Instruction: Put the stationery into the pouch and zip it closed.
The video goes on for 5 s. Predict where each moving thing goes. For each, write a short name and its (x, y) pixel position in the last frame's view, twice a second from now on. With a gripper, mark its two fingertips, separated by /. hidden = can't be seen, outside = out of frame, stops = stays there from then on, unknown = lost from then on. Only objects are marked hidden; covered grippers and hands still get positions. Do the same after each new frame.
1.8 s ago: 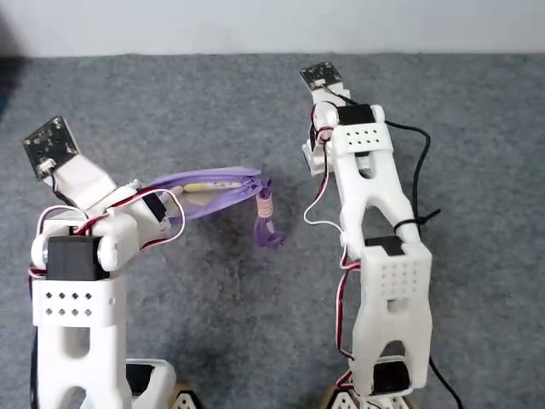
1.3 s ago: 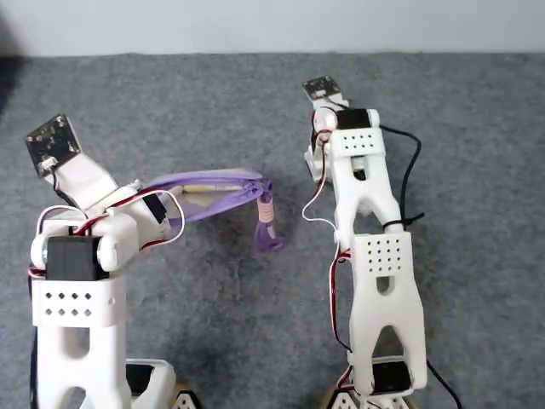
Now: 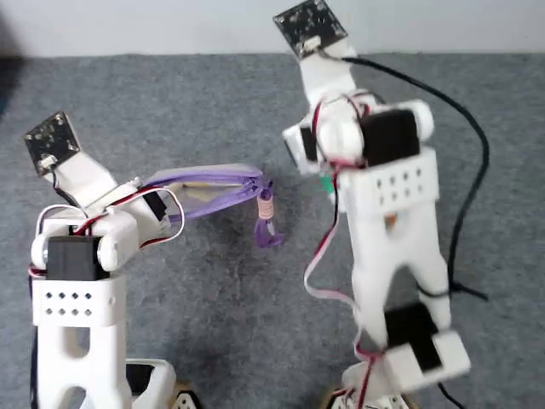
white and green glue stick: (339, 189) hidden hidden hidden (195, 177) (192, 183) (189, 188) (186, 193) (186, 192) (186, 183) (186, 181)
left gripper: (161, 214)/(157, 206) (161, 214)/(157, 206) (161, 214)/(156, 206) (160, 213)/(156, 206) (160, 213)/(156, 205) (160, 213)/(156, 205) (160, 212)/(155, 205) (159, 212)/(155, 204) (159, 211)/(155, 203) (157, 205)/(153, 197) (157, 204)/(152, 196)
right gripper: (334, 196)/(355, 183) (261, 201)/(283, 184) (230, 191)/(253, 172) (200, 180)/(224, 161) (170, 170)/(194, 149) (182, 158)/(200, 142) (193, 146)/(205, 135) (204, 134)/(210, 129) (312, 154)/(322, 149) (345, 175)/(367, 165) (349, 180)/(374, 168)

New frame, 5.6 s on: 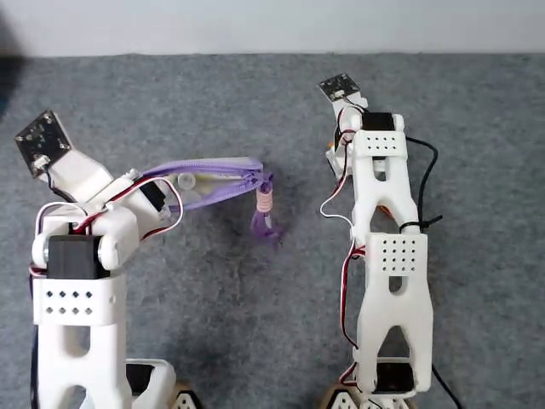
purple mesh zipper pouch: (204, 184) (204, 184) (204, 184) (204, 184) (204, 184) (208, 187) (221, 196) (220, 193) (221, 194) (222, 197) (223, 201)
white and green glue stick: (186, 181) (186, 181) (186, 181) (186, 181) (186, 181) (190, 184) (205, 193) hidden hidden hidden hidden
orange and black marker: (361, 181) (356, 187) (359, 186) (367, 221) (364, 263) (307, 260) (246, 191) (214, 162) (201, 164) (199, 180) (200, 199)
mint green eraser: hidden hidden hidden hidden hidden (310, 231) (264, 170) (231, 139) (214, 145) (210, 164) (210, 187)
pale yellow pen: (213, 176) (213, 176) (213, 176) (213, 176) (213, 176) (216, 180) (229, 190) hidden hidden hidden hidden
left gripper: (157, 204)/(152, 196) (157, 204)/(152, 196) (157, 204)/(152, 196) (157, 204)/(152, 196) (157, 204)/(152, 196) (160, 205)/(156, 197) (174, 210)/(170, 202) (173, 206)/(170, 198) (173, 205)/(170, 198) (174, 202)/(171, 194) (175, 197)/(172, 190)
right gripper: (351, 181)/(375, 168) (352, 185)/(371, 172) (353, 183)/(373, 170) (358, 215)/(381, 201) (350, 253)/(377, 235) (288, 246)/(323, 224) (234, 179)/(274, 157) (200, 149)/(243, 126) (186, 155)/(226, 134) (185, 175)/(220, 152) (187, 200)/(217, 173)

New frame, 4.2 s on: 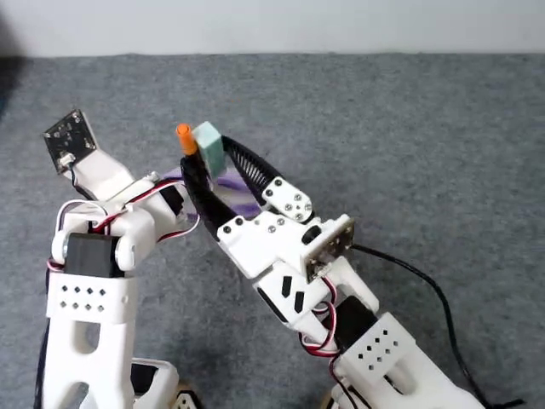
purple mesh zipper pouch: (221, 194) (223, 198) (224, 202) (224, 200) (228, 185) (227, 184) (214, 180) (201, 177) (192, 175) stops
white and green glue stick: hidden hidden hidden hidden (210, 191) (209, 190) (197, 188) (186, 185) (178, 184) stops
orange and black marker: (198, 167) (199, 186) (200, 205) (203, 213) (213, 196) (209, 193) (196, 190) (183, 188) (175, 186) stops
mint green eraser: (210, 149) (210, 172) (210, 194) (214, 206) (243, 222) (307, 384) (297, 391) (287, 398) (281, 402) stops
left gripper: (174, 205)/(170, 198) (174, 200)/(171, 193) (175, 196)/(173, 188) (176, 190)/(174, 182) (180, 187)/(177, 179) (178, 187)/(175, 179) (166, 186)/(163, 179) (154, 186)/(151, 178) (146, 186)/(142, 178) stops
right gripper: (184, 158)/(222, 138) (186, 183)/(219, 159) (188, 208)/(216, 180) (192, 222)/(218, 191) (203, 217)/(236, 176) (211, 218)/(243, 176) (239, 265)/(272, 227) (268, 312)/(300, 278) (291, 353)/(322, 324) (281, 385)/(304, 355) (272, 392)/(293, 361)

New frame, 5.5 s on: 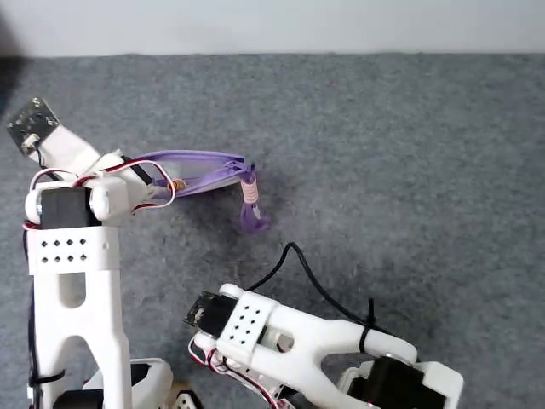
purple mesh zipper pouch: (192, 175) (192, 175) (192, 175) (192, 175) (192, 175) (192, 175) (189, 174) (169, 172) (165, 172) (158, 171) (156, 171)
white and green glue stick: (178, 184) (178, 184) (178, 184) (178, 184) (178, 184) (178, 184) (174, 184) (155, 183) (151, 183) (144, 184) (142, 184)
orange and black marker: (175, 186) (175, 186) (175, 186) (175, 186) (175, 186) (172, 186) (166, 186) (145, 185) (141, 185) (133, 186) (131, 186)
left gripper: (146, 186)/(142, 178) (146, 186)/(142, 178) (146, 186)/(142, 178) (146, 186)/(142, 178) (146, 186)/(142, 178) (145, 186)/(142, 178) (141, 186)/(138, 178) (123, 187)/(119, 180) (119, 187)/(115, 180) (112, 188)/(108, 180) (111, 188)/(106, 181)
right gripper: (283, 397)/(302, 369) (279, 403)/(296, 371) (278, 404)/(307, 364) (275, 400)/(305, 361) (271, 397)/(302, 359) (275, 392)/(302, 352) (277, 388)/(301, 347) (275, 383)/(298, 350) (276, 385)/(300, 346) (283, 373)/(307, 334) (284, 373)/(311, 342)

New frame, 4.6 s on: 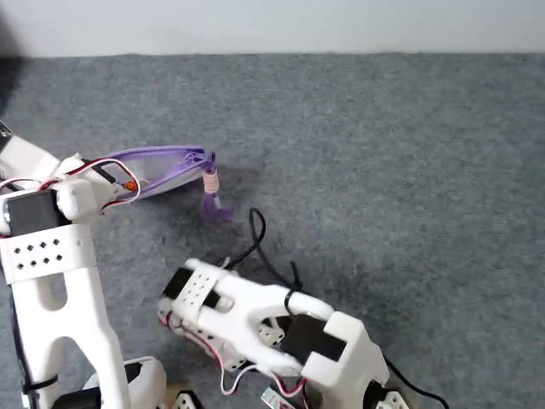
mint green eraser: (283, 405) (283, 405) hidden hidden (290, 401) (295, 397) (296, 395) hidden hidden hidden hidden
right gripper: (285, 370)/(308, 331) (283, 374)/(312, 345) (281, 399)/(313, 361) (291, 407)/(316, 378) (301, 390)/(321, 359) (299, 359)/(326, 327) (292, 372)/(325, 340) (289, 388)/(320, 358) (288, 400)/(312, 372) (288, 407)/(305, 384) (291, 404)/(303, 385)

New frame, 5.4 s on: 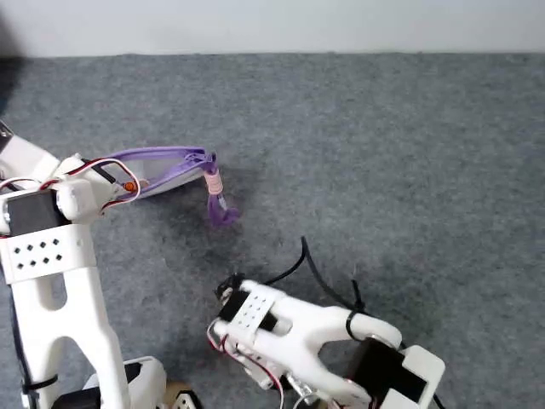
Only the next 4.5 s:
purple mesh zipper pouch: (156, 171) (156, 171) (168, 170) (167, 170) (167, 171) (173, 169) (183, 166) (192, 159) (203, 156) (201, 152)
orange and black marker: (131, 186) (131, 186) (146, 185) (146, 184) (146, 184) (156, 180) (171, 174) (185, 162) (198, 158) (188, 153)
mint green eraser: (300, 385) (262, 320) (213, 257) (186, 182) (172, 156) hidden hidden hidden (183, 158) hidden
left gripper: (111, 188)/(106, 181) (111, 188)/(106, 181) (123, 186)/(118, 178) (123, 185)/(118, 177) (123, 184)/(118, 176) (127, 178)/(123, 170) (134, 168)/(131, 160) (141, 155)/(139, 147) (151, 148)/(150, 141) (149, 144)/(148, 136)
right gripper: (292, 392)/(305, 375) (258, 334)/(278, 314) (193, 268)/(221, 250) (165, 187)/(193, 171) (154, 160)/(180, 145) (185, 150)/(210, 140) (239, 129)/(263, 125) (283, 143)/(305, 142) (309, 185)/(331, 183) (320, 197)/(341, 195)

